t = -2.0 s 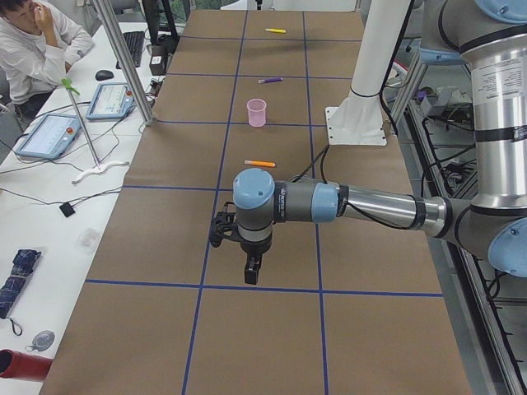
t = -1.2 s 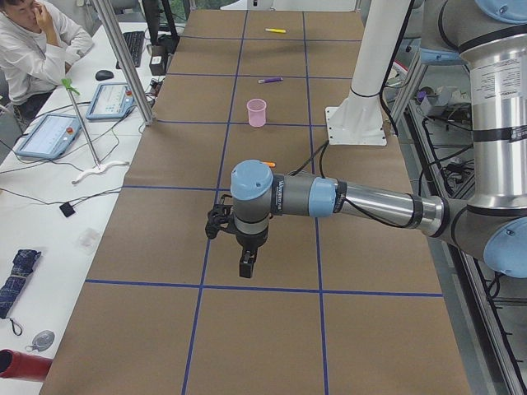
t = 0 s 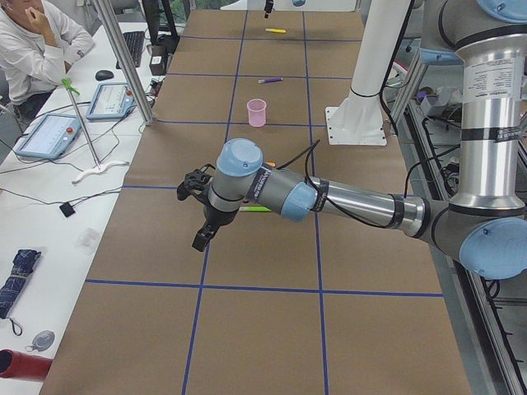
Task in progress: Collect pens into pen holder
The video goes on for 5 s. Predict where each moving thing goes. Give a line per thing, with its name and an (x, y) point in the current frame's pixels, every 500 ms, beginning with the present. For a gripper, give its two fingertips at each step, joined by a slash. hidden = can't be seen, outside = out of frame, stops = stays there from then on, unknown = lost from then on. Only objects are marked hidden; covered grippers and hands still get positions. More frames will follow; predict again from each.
yellow pen: (276, 30) (276, 30) (276, 30) (276, 30) (276, 30) (276, 30) (274, 30) (269, 31) (259, 39) (249, 46) (244, 59)
robot's right gripper: (266, 17)/(265, 10) (267, 20)/(268, 14) (266, 24)/(267, 17) (268, 27)/(269, 21) (271, 28)/(272, 24) (271, 31)/(272, 27) (271, 31)/(272, 30) (264, 30)/(264, 28) (241, 27)/(241, 27) (234, 31)/(233, 31) (243, 61)/(242, 61)

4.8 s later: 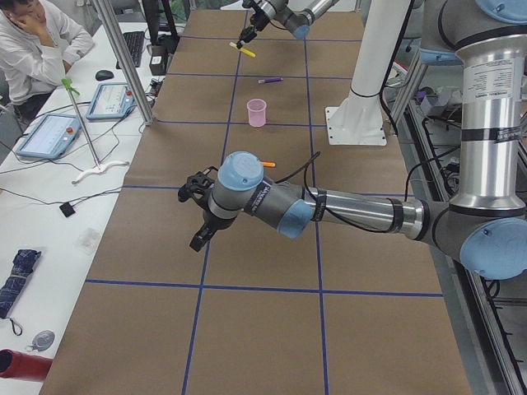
yellow pen: (243, 50) (245, 69) (247, 87) (251, 98) (255, 109) stops
robot's left gripper: (198, 247)/(218, 225) (197, 246)/(217, 224) (197, 245)/(217, 223) (197, 245)/(217, 223) (198, 244)/(218, 222) (200, 243)/(220, 221) (216, 226)/(227, 203) (233, 218)/(238, 196) (241, 213)/(245, 194) (242, 215)/(245, 200) (244, 212)/(246, 203)
robot's right gripper: (237, 47)/(235, 46) (246, 75)/(245, 73) (241, 85)/(240, 83) (246, 94)/(246, 93) (252, 98)/(250, 93) (244, 88)/(241, 80) (233, 64)/(233, 56) (229, 32)/(226, 25) (231, 21)/(228, 14) stops

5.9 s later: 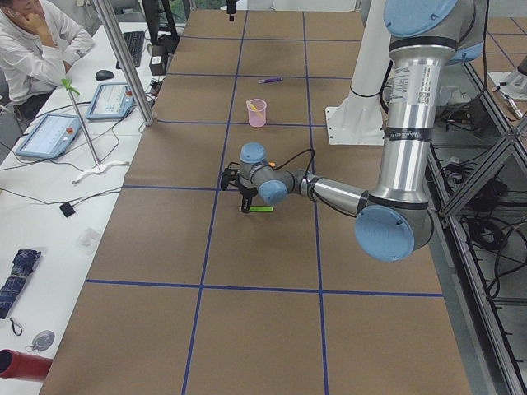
green pen: (256, 209) (256, 210) (255, 211) (250, 201) (236, 163) (235, 135) (243, 119) (251, 103) (256, 102) (259, 107) (259, 109)
robot's left gripper: (246, 212)/(248, 204) (247, 213)/(249, 205) (246, 212)/(247, 208) (243, 205)/(244, 201) (221, 159)/(223, 157) (227, 118)/(229, 116) (246, 86)/(248, 84) (248, 87)/(250, 85) (247, 91)/(249, 89) (245, 95)/(257, 83) (248, 83)/(261, 71)

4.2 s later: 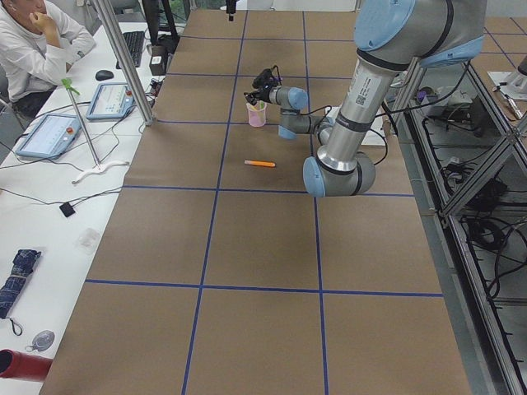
robot's left gripper: (246, 93)/(252, 87) (247, 89)/(260, 77) (244, 85)/(257, 73) (240, 105)/(251, 92) (243, 121)/(253, 108) stops
robot's right gripper: (231, 21)/(228, 14) (231, 21)/(228, 14) (231, 26)/(230, 19) (236, 52)/(236, 44) (255, 69)/(253, 60) (267, 80)/(265, 70) (269, 84)/(267, 78) stops

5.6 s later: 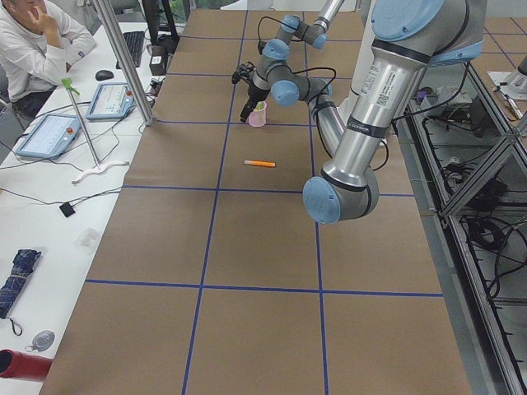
robot's left gripper: (243, 121)/(252, 108) (243, 122)/(252, 109) (243, 122)/(253, 109) (243, 123)/(253, 110) (243, 124)/(253, 111) (243, 124)/(252, 111) (243, 124)/(252, 111) (243, 128)/(252, 115) (247, 142)/(253, 129) (246, 158)/(250, 145) (252, 162)/(257, 149)
robot's right gripper: (264, 81)/(264, 79) (247, 75)/(247, 74) (241, 77)/(241, 76) (237, 86)/(237, 85) (243, 92)/(243, 91) (248, 95)/(248, 94) (249, 96)/(249, 89) (239, 92)/(241, 85) (232, 74)/(234, 65) (230, 61)/(232, 52) (230, 60)/(231, 51)

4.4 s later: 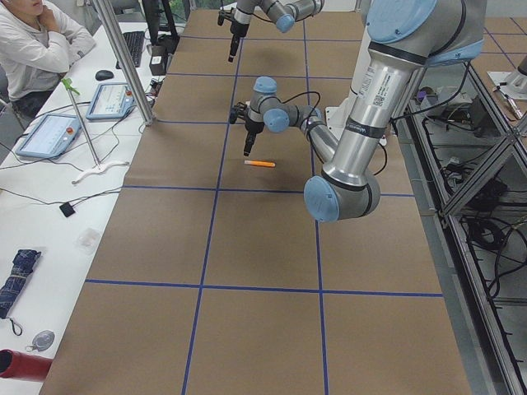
orange pen: (259, 163) (259, 163) (259, 163) (259, 163) (259, 163) (259, 163) (257, 149) (255, 132) (252, 116) (251, 99) (251, 96)
robot's left gripper: (246, 155)/(251, 142) (251, 161)/(255, 148) (255, 163)/(258, 153) (255, 164)/(257, 157) (255, 165)/(257, 159) (255, 166)/(257, 160) (256, 165)/(256, 162) (252, 148)/(253, 146) (247, 108)/(250, 105) (246, 89)/(249, 86) (247, 89)/(250, 86)

